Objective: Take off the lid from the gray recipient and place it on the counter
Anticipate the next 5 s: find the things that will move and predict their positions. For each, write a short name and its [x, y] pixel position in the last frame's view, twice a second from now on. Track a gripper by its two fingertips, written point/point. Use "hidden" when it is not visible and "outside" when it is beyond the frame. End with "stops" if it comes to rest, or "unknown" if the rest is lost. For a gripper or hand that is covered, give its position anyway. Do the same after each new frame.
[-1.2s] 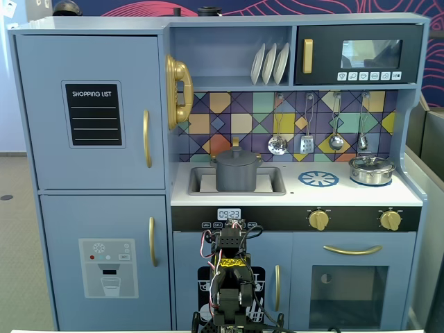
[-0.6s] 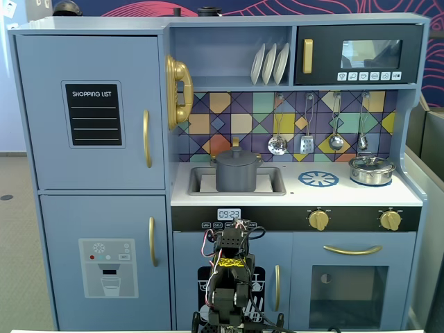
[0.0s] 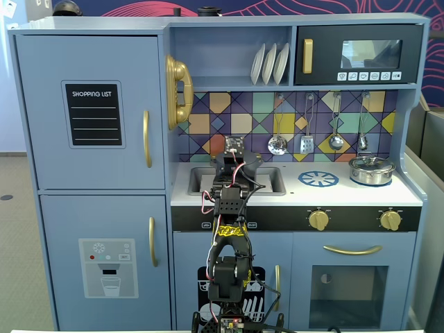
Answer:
gray pot lid: [237, 157] [237, 157] [237, 157] [236, 156] [236, 153] [235, 150] [257, 147] [300, 152] [316, 167] [313, 181] [311, 190]
black robot gripper: [232, 160]/[237, 160] [227, 153]/[239, 153] [230, 150]/[245, 150] [232, 150]/[246, 150] [232, 147]/[243, 147] [231, 144]/[240, 144] [252, 141]/[259, 142] [295, 145]/[302, 146] [311, 159]/[319, 161] [309, 174]/[317, 175] [307, 182]/[316, 184]

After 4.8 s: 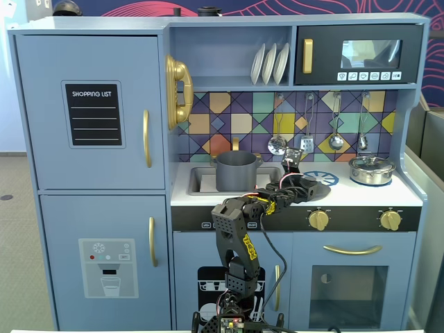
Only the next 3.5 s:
black robot gripper: [308, 182]/[316, 184] [306, 182]/[316, 185] [305, 182]/[315, 186] [303, 182]/[315, 187] [276, 197]/[286, 200] [248, 212]/[257, 213] [238, 229]/[244, 230] [230, 243]/[234, 243]

